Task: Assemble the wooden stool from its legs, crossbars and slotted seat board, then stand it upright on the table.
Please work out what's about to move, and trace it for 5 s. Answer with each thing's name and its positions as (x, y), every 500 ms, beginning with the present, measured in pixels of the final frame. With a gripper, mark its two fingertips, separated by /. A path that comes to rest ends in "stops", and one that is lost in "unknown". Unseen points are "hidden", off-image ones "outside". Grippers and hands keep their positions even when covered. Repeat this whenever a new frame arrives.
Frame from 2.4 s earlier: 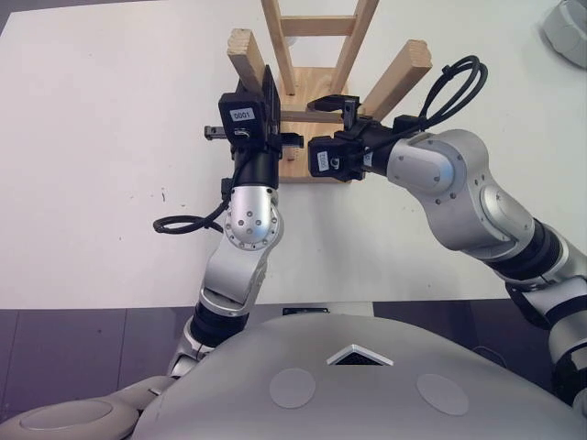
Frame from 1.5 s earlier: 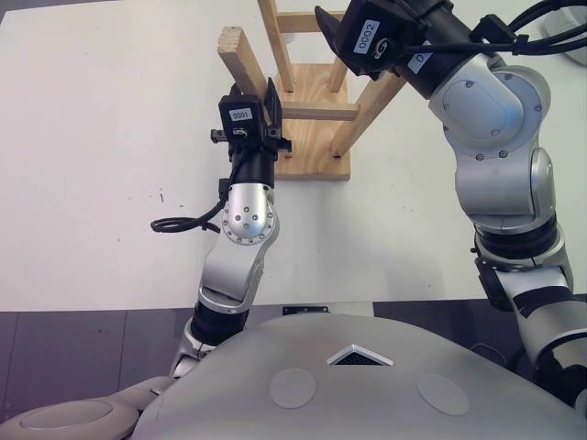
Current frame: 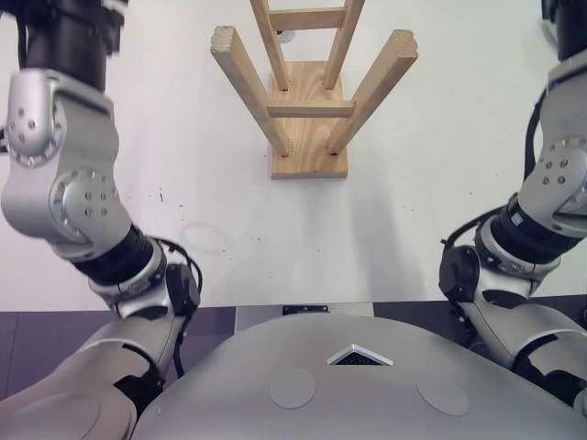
wooden stool: (312, 82) (315, 82) (317, 80) (314, 79) (313, 79) (312, 78) (320, 93) (333, 119) (344, 105) (337, 113) (339, 118)
left gripper: outside (141, 53)/(207, 46) (180, 53)/(238, 50) outside outside (227, 105)/(259, 118) (213, 119)/(245, 132) (190, 142)/(222, 156) (241, 159)/(272, 175) (213, 154)/(244, 170) (209, 154)/(239, 172)
right gripper: outside (421, 48)/(484, 27) (394, 66)/(448, 44) outside outside (347, 143)/(369, 116) (376, 149)/(402, 122) (426, 159)/(458, 132) (391, 118)/(423, 98) (400, 156)/(429, 128) (404, 174)/(431, 143)

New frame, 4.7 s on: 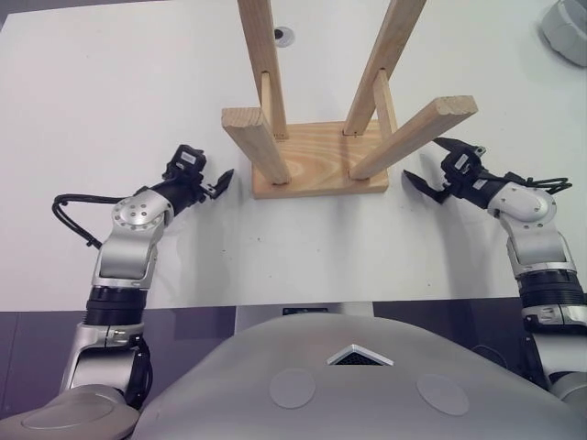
wooden stool: (335, 115) (342, 119) (349, 123) (356, 126) (357, 127) (359, 128) (360, 129) (357, 124) (353, 119) (348, 116) (346, 115)
left gripper: (202, 152)/(233, 169) (213, 155)/(243, 174) (224, 158)/(253, 178) (236, 160)/(262, 183) (239, 164)/(265, 186) (242, 167)/(268, 189) (246, 170)/(271, 192) (238, 162)/(266, 184) (231, 153)/(261, 176) (232, 160)/(258, 189) (256, 166)/(271, 193)
right gripper: (404, 170)/(432, 139) (404, 176)/(431, 145) (405, 181)/(430, 152) (405, 186)/(429, 158) (406, 190)/(430, 163) (407, 193)/(432, 167) (408, 197)/(433, 172) (419, 191)/(445, 161) (430, 184)/(457, 150) (434, 187)/(461, 150) (414, 190)/(436, 157)

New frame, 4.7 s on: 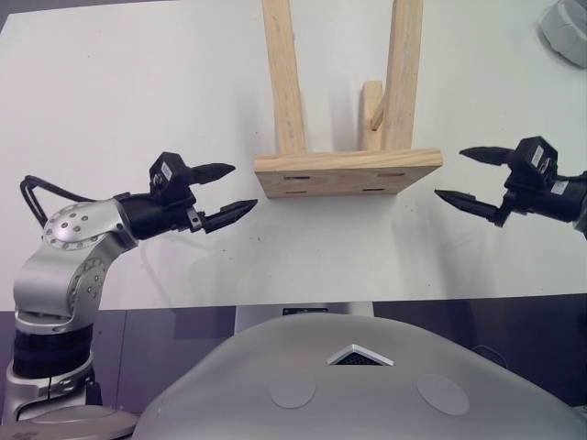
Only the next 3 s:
wooden stool: (346, 115) (346, 115) (345, 71) (344, 27) (338, 41) (332, 55) (326, 69)
left gripper: (235, 168)/(258, 201) (271, 165)/(281, 188) outside outside outside outside (4, 9)/(117, 0)
right gripper: (435, 191)/(460, 152) (401, 189)/(420, 160) outside outside outside outside (532, 18)/(541, 0)

